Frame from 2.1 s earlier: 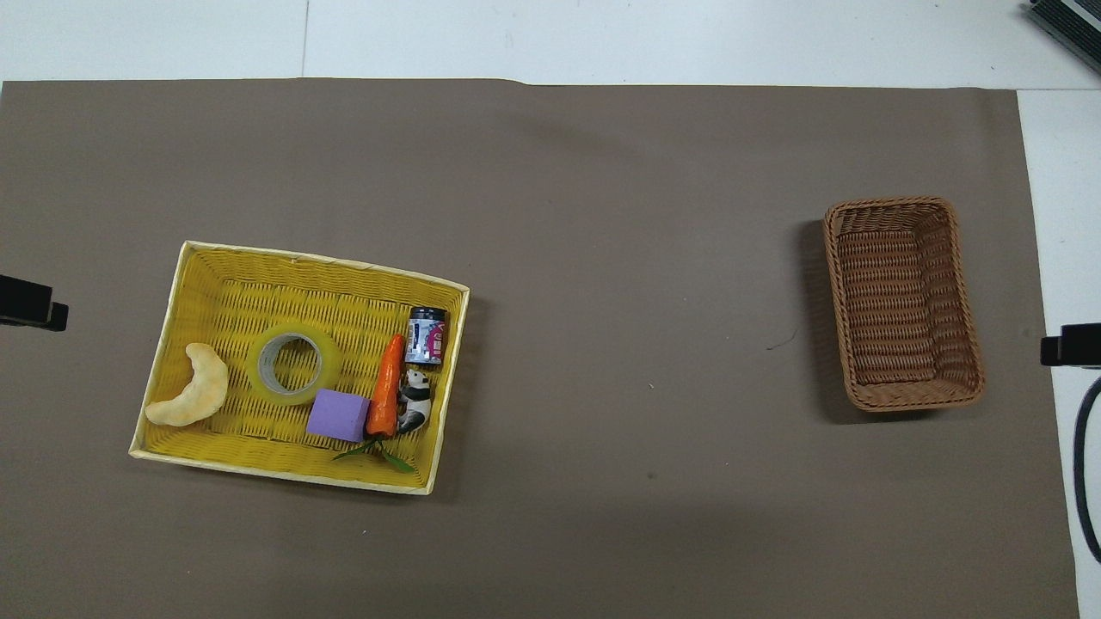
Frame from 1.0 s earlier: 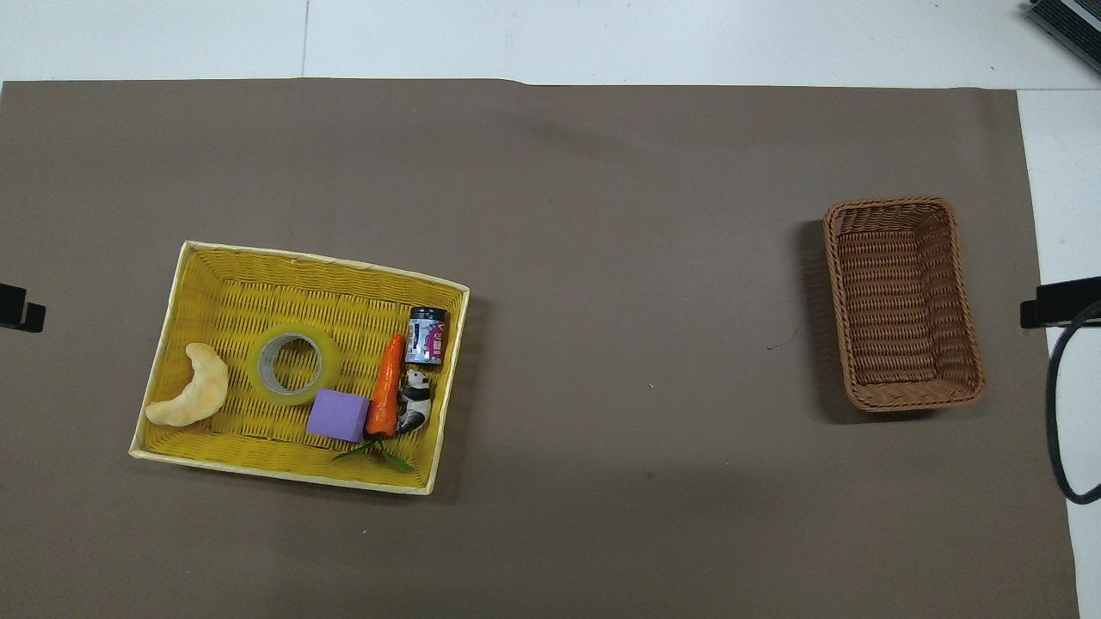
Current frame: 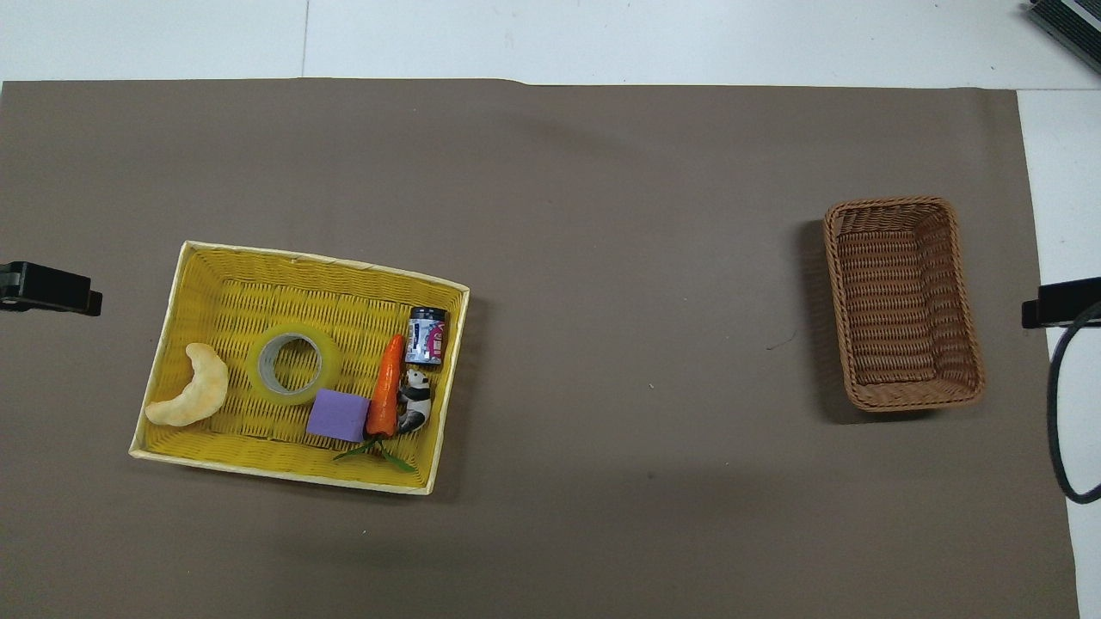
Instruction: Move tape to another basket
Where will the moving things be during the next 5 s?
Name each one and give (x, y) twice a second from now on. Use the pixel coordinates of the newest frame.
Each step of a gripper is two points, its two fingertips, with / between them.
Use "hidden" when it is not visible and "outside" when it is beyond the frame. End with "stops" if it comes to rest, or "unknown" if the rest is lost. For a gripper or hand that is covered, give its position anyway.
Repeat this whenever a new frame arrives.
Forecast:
yellow tape roll: (294, 363) (294, 363) (294, 363) (294, 363) (293, 353) (279, 331) (260, 304) (399, 319) (480, 308) (580, 300) (607, 307)
robot's left gripper: (104, 298)/(9, 298) (156, 296)/(73, 297) (219, 313)/(147, 317) (282, 342)/(232, 345) (271, 349)/(256, 350) (249, 324)/(233, 325) (227, 305)/(208, 305) (372, 325)/(354, 327) (505, 313)/(487, 316) (558, 302)/(541, 307) (588, 312)/(570, 316)
robot's right gripper: outside/(1032, 315) outside/(1032, 315) outside/(1032, 315) outside/(1032, 315) outside/(1032, 315) outside/(1032, 315) outside/(1032, 315) outside/(1032, 315) (1094, 324)/(991, 317) (843, 316)/(759, 331) (730, 296)/(659, 306)

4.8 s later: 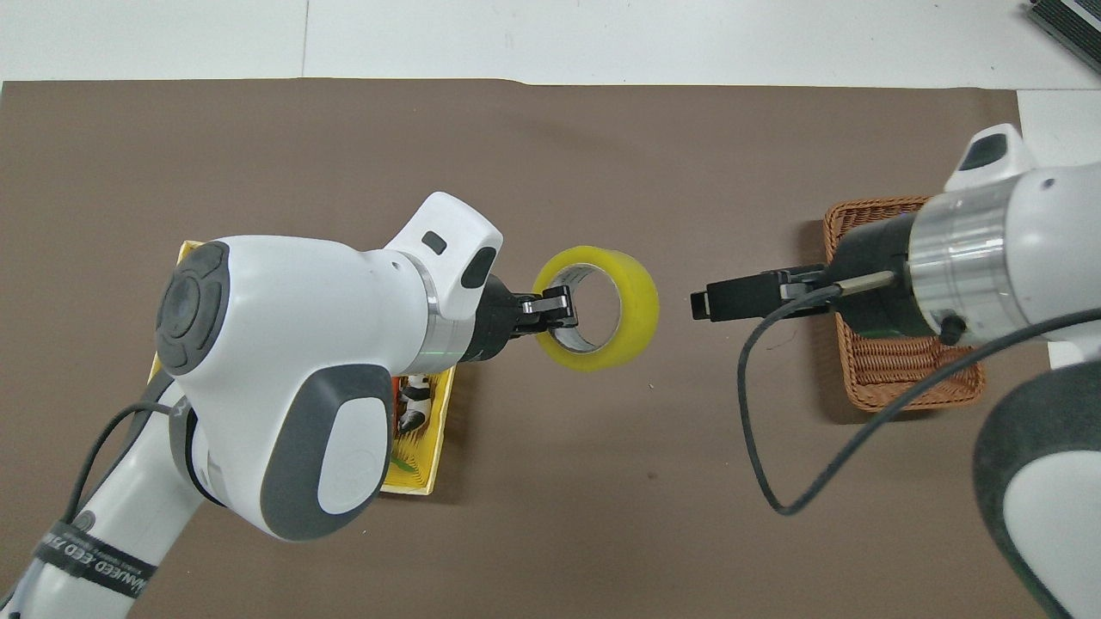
yellow tape roll: (594, 308) (634, 304) (652, 299) (667, 291) (755, 271) (882, 275) (897, 269) (896, 273) (894, 276) (898, 272) (903, 272)
robot's left gripper: (573, 311)/(556, 316) (612, 305)/(594, 308) (634, 295)/(616, 300) (660, 271)/(605, 291) (554, 249)/(488, 290) (366, 243)/(294, 270) (195, 282)/(105, 280) (136, 270)/(42, 265) (139, 293)/(47, 287) stops
robot's right gripper: (771, 298)/(697, 306) (715, 287)/(647, 300) (694, 290)/(661, 299) (722, 275)/(722, 275) (827, 276)/(827, 276) (887, 280)/(887, 280) (902, 267)/(902, 267) (900, 273)/(900, 273) (907, 272)/(886, 274) (948, 252)/(910, 253) (1003, 212)/(946, 223)

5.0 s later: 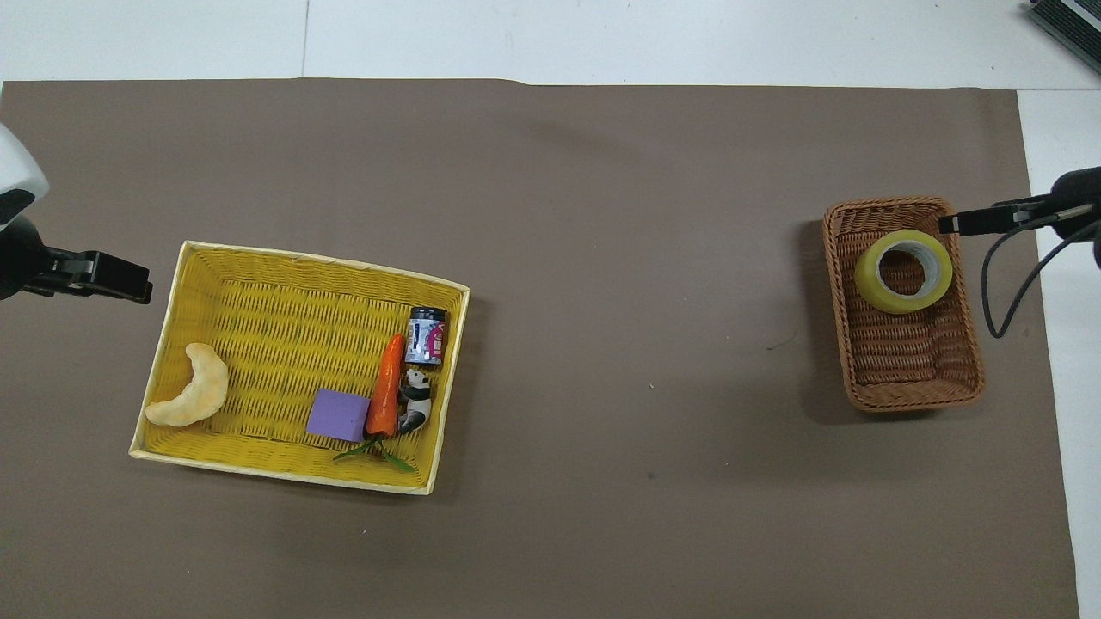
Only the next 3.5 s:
robot's right gripper: (1001, 213)/(945, 223) (1003, 238)/(931, 239) (954, 284)/(872, 271) (1065, 302)/(963, 285) (1097, 309)/(994, 303) (1098, 316)/(991, 306) stops

